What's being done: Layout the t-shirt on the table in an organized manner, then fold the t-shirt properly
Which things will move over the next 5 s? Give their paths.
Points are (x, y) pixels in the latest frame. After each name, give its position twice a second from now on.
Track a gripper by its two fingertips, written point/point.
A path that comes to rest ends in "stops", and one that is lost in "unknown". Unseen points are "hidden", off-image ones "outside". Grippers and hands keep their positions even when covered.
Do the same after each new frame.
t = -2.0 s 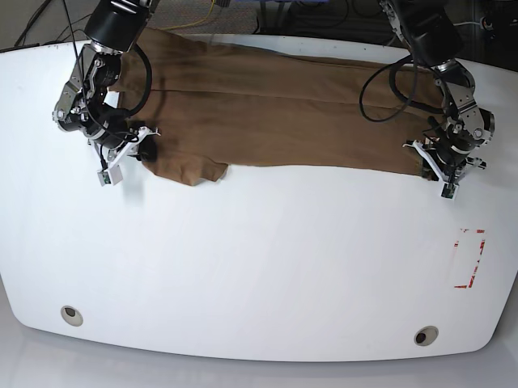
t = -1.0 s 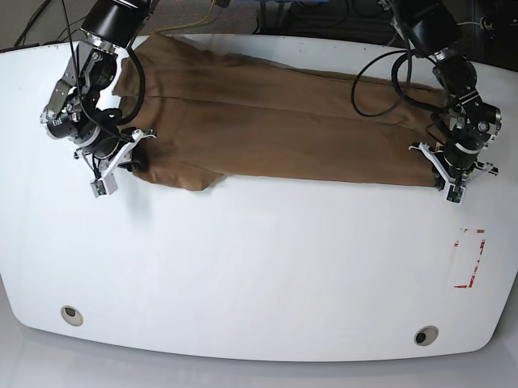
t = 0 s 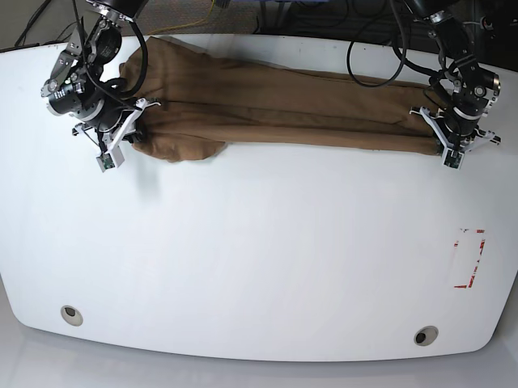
brown t-shirt: (270, 104) (272, 95) (270, 93) (269, 92) (269, 92) (269, 92) (269, 92) (270, 92) stops
robot's left gripper: (444, 158)/(442, 158) (442, 141)/(440, 140) (455, 137)/(435, 130) (465, 140)/(424, 124) stops
robot's right gripper: (142, 139)/(139, 140) (143, 117)/(140, 118) (155, 104)/(127, 112) (145, 133)/(113, 143) (167, 151)/(139, 156) (172, 145)/(145, 150) (183, 137)/(160, 143) (184, 141)/(182, 142) (203, 130)/(201, 131) (211, 85)/(209, 86) (216, 66)/(211, 72)

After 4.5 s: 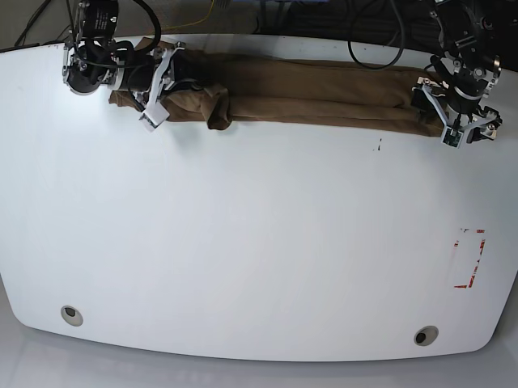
brown t-shirt: (273, 90) (273, 90) (273, 90) (273, 90) (273, 90) (273, 90) (274, 94) (275, 102) (274, 113) (272, 124) (271, 130)
robot's left gripper: (466, 144)/(424, 127) (466, 144)/(425, 127) (466, 144)/(425, 127) (466, 156)/(423, 140) (448, 156)/(447, 155) (443, 120)/(441, 119) (417, 116)/(415, 115) (387, 123)/(385, 122) (382, 140)/(380, 139) (384, 137)/(382, 136) (428, 162)/(399, 145)
robot's right gripper: (211, 85)/(209, 86) (216, 66)/(211, 72) (217, 59)/(200, 78) (222, 94)/(209, 107) (215, 96)/(215, 97) (201, 83)/(200, 84) (189, 89)/(188, 90) (185, 96)/(184, 96) (175, 126)/(175, 126) (170, 139)/(169, 139) (170, 140)/(169, 141)

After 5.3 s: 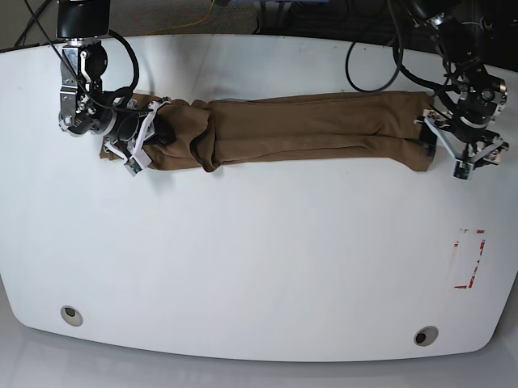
robot's left gripper: (466, 170)/(432, 160) (485, 146)/(452, 143) (457, 126)/(426, 123) (450, 130)/(421, 128) (478, 137)/(448, 135) (471, 142)/(442, 139) (443, 142)/(413, 137) (439, 139)/(410, 134) (442, 135)/(413, 130) (426, 142)/(398, 136) (420, 142)/(404, 140)

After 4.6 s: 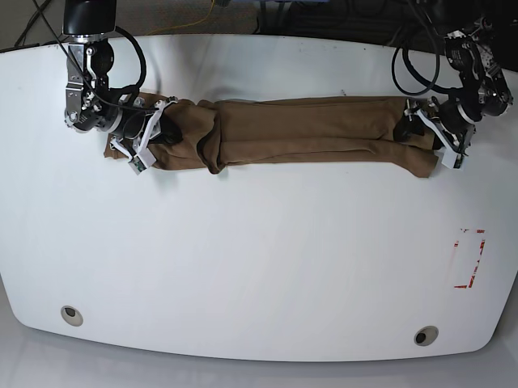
brown t-shirt: (275, 133) (276, 135) (277, 137) (267, 137) (251, 136) (235, 136) (230, 134) stops
robot's left gripper: (426, 144)/(398, 139) (415, 140)/(407, 139) (420, 146)/(417, 145) (390, 156)/(386, 154) (336, 155)/(333, 152) (295, 155)/(292, 153) (281, 156)/(274, 149) (290, 168)/(262, 138) (325, 200)/(293, 172) (335, 181)/(329, 176) (335, 167)/(334, 166)

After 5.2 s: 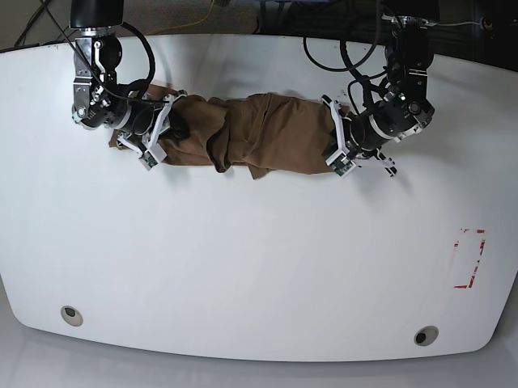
brown t-shirt: (231, 133) (232, 131) (233, 131) (233, 131) (233, 131) (233, 131) (234, 131) (235, 132) (239, 133) (267, 133) (280, 134)
robot's left gripper: (327, 160)/(326, 159) (333, 142)/(332, 141) stops
robot's right gripper: (186, 136)/(185, 136) (188, 148)/(186, 150) (160, 173)/(131, 181) (118, 156)/(98, 151) (115, 146)/(97, 138) (132, 144)/(114, 138) (153, 145)/(136, 140) (151, 143)/(148, 143) (166, 148)/(162, 149) (229, 143)/(226, 144) (260, 151)/(256, 153)

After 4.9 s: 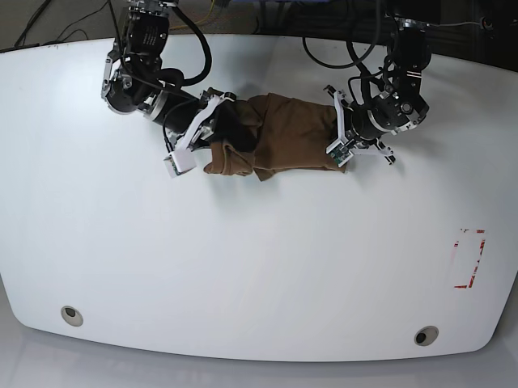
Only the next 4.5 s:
brown t-shirt: (278, 133) (289, 134) (292, 136) (297, 138) (299, 138) stops
robot's left gripper: (332, 142)/(331, 141) (331, 142)/(330, 140) (331, 142)/(330, 140) (336, 145)/(335, 143) (352, 151)/(350, 150) (361, 157)/(360, 156) (400, 183)/(398, 182) (437, 235)/(435, 234) (335, 192)/(334, 191) (310, 157)/(309, 156)
robot's right gripper: (252, 151)/(248, 153) (292, 150)/(288, 153) (310, 146)/(297, 157) (344, 146)/(325, 163) (345, 160)/(326, 179) (328, 199)/(307, 216) (300, 212)/(279, 227) (270, 211)/(262, 216) (259, 202)/(257, 203) (258, 200)/(255, 202)

